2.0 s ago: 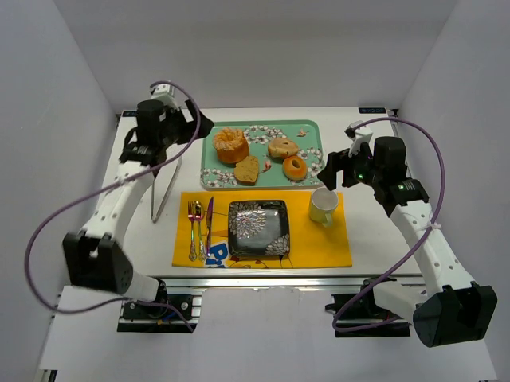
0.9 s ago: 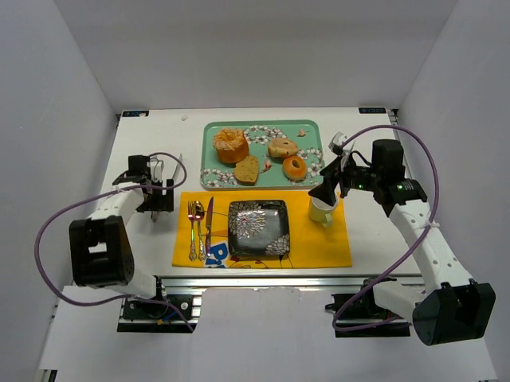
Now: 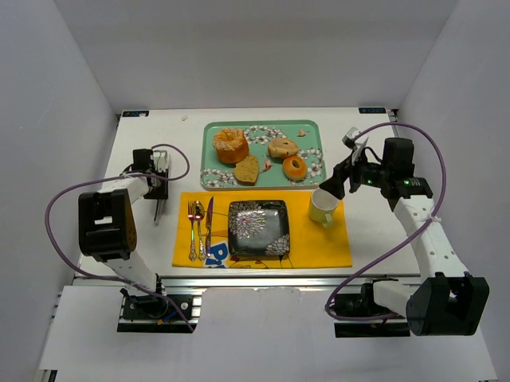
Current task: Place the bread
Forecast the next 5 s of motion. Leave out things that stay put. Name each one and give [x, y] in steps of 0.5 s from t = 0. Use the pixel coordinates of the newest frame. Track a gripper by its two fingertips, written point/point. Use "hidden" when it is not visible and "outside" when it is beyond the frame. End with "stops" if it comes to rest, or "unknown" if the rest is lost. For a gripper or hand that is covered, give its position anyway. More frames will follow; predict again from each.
metal tongs: [160, 188] [162, 189] [197, 166] [232, 163] [249, 159] [255, 161] [259, 163] [262, 162] [260, 162] [250, 169] [230, 230]
pale round bagel bread: [283, 148] [283, 148] [283, 148] [283, 148] [283, 148] [283, 148] [283, 148] [284, 147] [284, 145] [280, 146] [266, 205]
robot's left gripper: [159, 197]/[165, 197] [164, 196]/[167, 195] [197, 171]/[203, 169] [231, 165]/[238, 163] [245, 166]/[253, 161] [250, 173]/[257, 166] [254, 173]/[262, 166] [258, 171]/[264, 164] [262, 165]/[263, 164] [248, 177]/[249, 176] [227, 243]/[228, 242]
robot's right gripper: [319, 185]/[333, 169] [319, 184]/[333, 169] [320, 184]/[333, 168] [320, 188]/[334, 171] [323, 190]/[337, 174] [323, 192]/[337, 177] [323, 193]/[337, 178] [325, 193]/[340, 178] [325, 193]/[340, 178] [324, 193]/[339, 178] [322, 196]/[335, 180]

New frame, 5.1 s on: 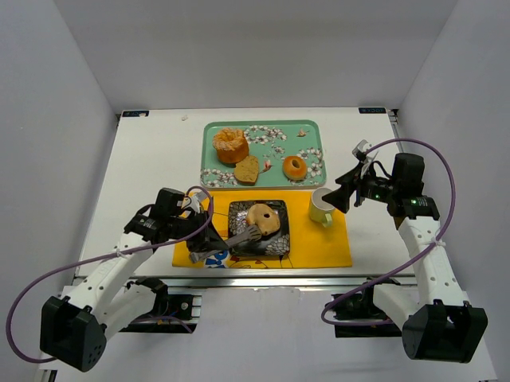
metal tongs: [226, 244] [223, 237] [218, 216] [213, 186] [214, 185] [217, 181] [215, 197] [211, 235] [211, 243] [215, 240] [214, 237]
brown bread slice: [246, 169] [246, 169] [246, 169] [246, 169] [246, 169] [247, 167] [249, 179] [252, 207] [253, 217] stops
tall orange cake: [230, 146] [230, 146] [230, 146] [230, 146] [230, 146] [230, 145] [235, 136] [245, 124] [243, 124] [236, 127] [236, 127]
robot's left gripper: [225, 250]/[228, 248] [215, 251]/[223, 248] [216, 216]/[222, 211] [211, 194]/[216, 187] [212, 191]/[218, 184] [217, 188]/[219, 186] [215, 187]/[216, 185] [212, 242]/[214, 240] [210, 254]/[215, 245] [206, 250]/[213, 239] [208, 244]/[210, 240]

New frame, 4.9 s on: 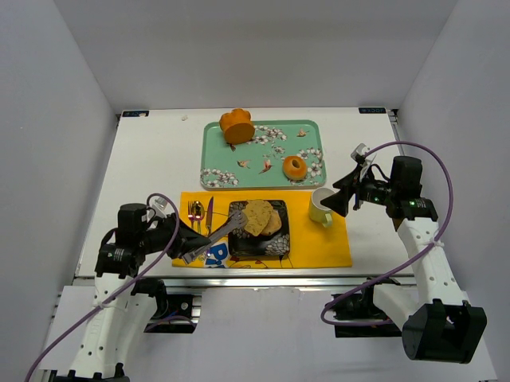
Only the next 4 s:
metal tongs: [214, 237] [214, 236] [214, 233] [214, 231] [210, 226] [195, 208] [155, 195] [151, 197] [148, 198]
robot's left gripper: [208, 244]/[210, 240] [207, 242]/[209, 239] [205, 240]/[209, 235] [205, 240]/[209, 235] [204, 237]/[208, 231] [190, 215]/[193, 211] [162, 208]/[165, 206] [146, 209]/[149, 208] [134, 212]/[153, 204]

